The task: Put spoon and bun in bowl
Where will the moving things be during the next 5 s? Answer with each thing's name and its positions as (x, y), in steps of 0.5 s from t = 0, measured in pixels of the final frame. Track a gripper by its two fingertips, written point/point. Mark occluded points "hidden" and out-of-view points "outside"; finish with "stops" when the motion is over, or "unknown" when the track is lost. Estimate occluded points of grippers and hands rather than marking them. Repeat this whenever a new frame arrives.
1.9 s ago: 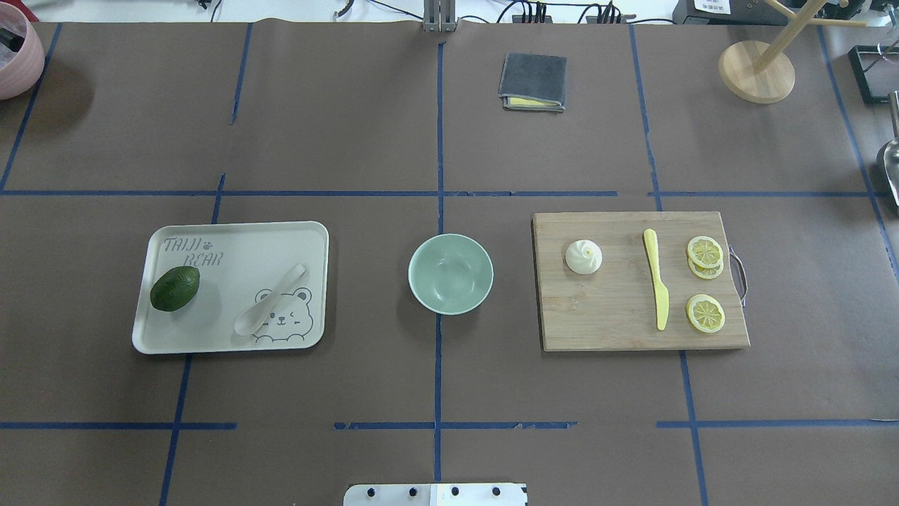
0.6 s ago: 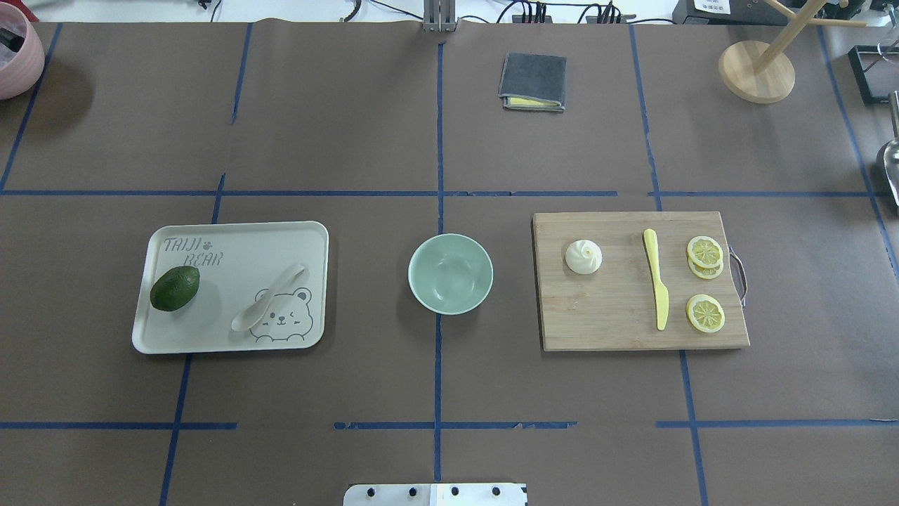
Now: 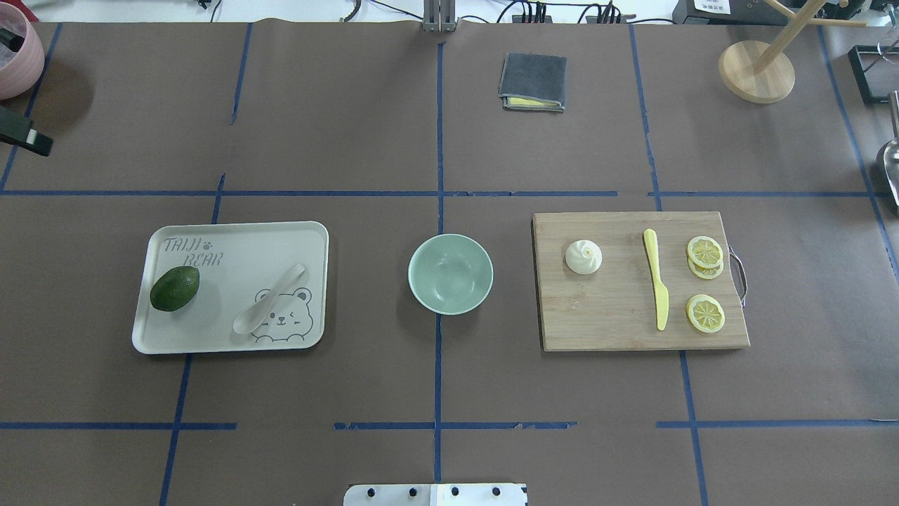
white ceramic spoon: (268, 301) (268, 301) (268, 301) (268, 301) (268, 301) (268, 301) (268, 301) (269, 301) (271, 301) (278, 297) (277, 269)
robot's left gripper: outside/(49, 149) (146, 200)/(203, 201) (219, 241)/(270, 242) (239, 257)/(287, 259) (245, 265)/(292, 267) (251, 273)/(297, 276) (253, 280)/(298, 283) (255, 286)/(297, 289) (266, 288)/(290, 289) (277, 289)/(286, 289) (274, 262)/(283, 262)
robot's right gripper: outside outside outside outside outside outside outside outside outside outside (887, 117)/outside

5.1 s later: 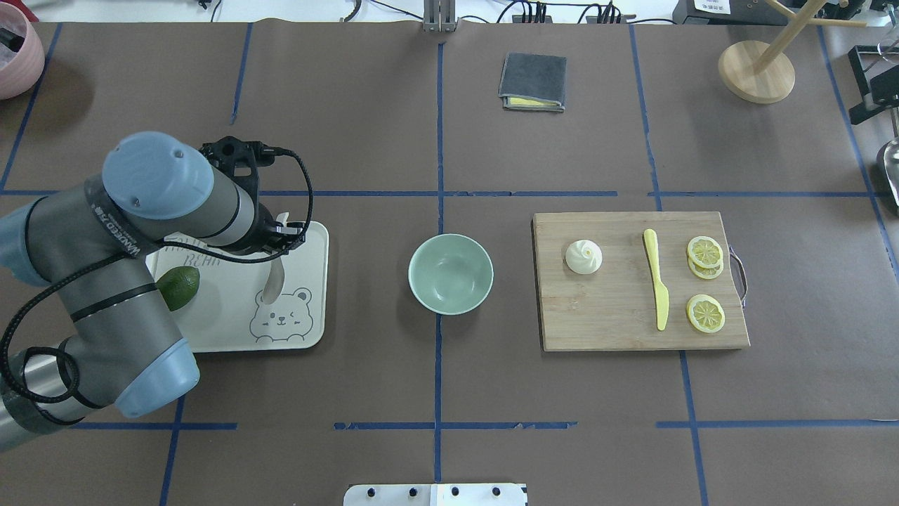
white ceramic spoon: (277, 263) (314, 236) (358, 221) (391, 211) (408, 222) (426, 234) (443, 245) (444, 251) (444, 257) stops
white steamed bun: (583, 256) (583, 256) (583, 256) (583, 256) (583, 256) (583, 256) (583, 256) (574, 248) (564, 239) (554, 230) (523, 226)
robot's left gripper: (275, 250)/(285, 249) (311, 218)/(322, 217) (357, 202)/(366, 199) (397, 196)/(406, 192) (421, 215)/(430, 211) (430, 227)/(438, 222) (436, 233)/(445, 228) (439, 241)/(447, 236) (437, 246)/(451, 239) (403, 227)/(452, 203) (322, 194)/(379, 182)
robot's right gripper: (856, 119)/outside (726, 155)/(784, 164) (633, 197)/(688, 203) (584, 227)/(638, 230) (576, 242)/(627, 244) (563, 244)/(614, 245) (571, 251)/(601, 251) (581, 249)/(589, 249) (580, 238)/(588, 238) (556, 223)/(562, 223) (520, 210)/(526, 210)

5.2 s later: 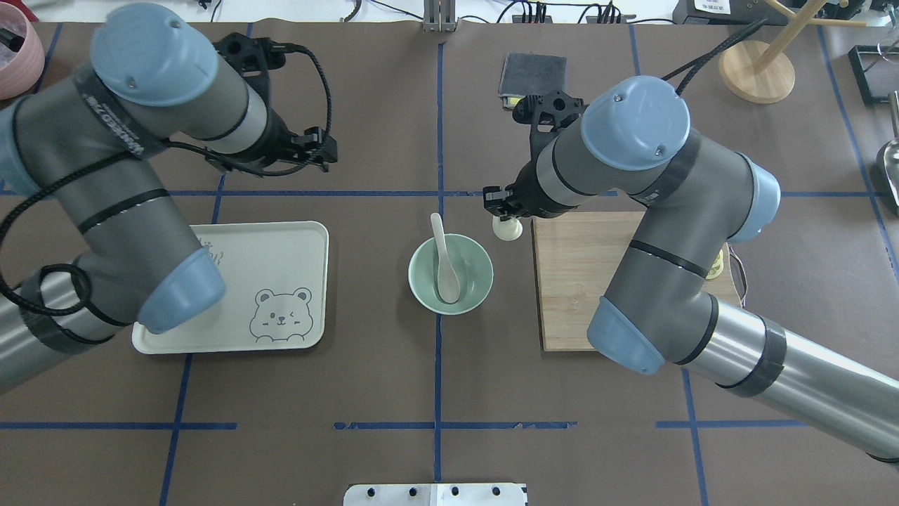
white steamed bun: (507, 225) (494, 236) (481, 247) (468, 258) (464, 266) stops
robot's left gripper: (265, 170)/(325, 165) (127, 112)/(192, 121) (0, 79)/(68, 105) outside outside outside outside outside stops
robot's right gripper: (505, 215)/(511, 215) (456, 240)/(461, 240) (439, 244)/(459, 244) (422, 241)/(476, 243) (420, 239)/(475, 242) (457, 208)/(514, 213) (593, 160)/(649, 159) (740, 152)/(794, 147) (856, 170)/outside outside outside

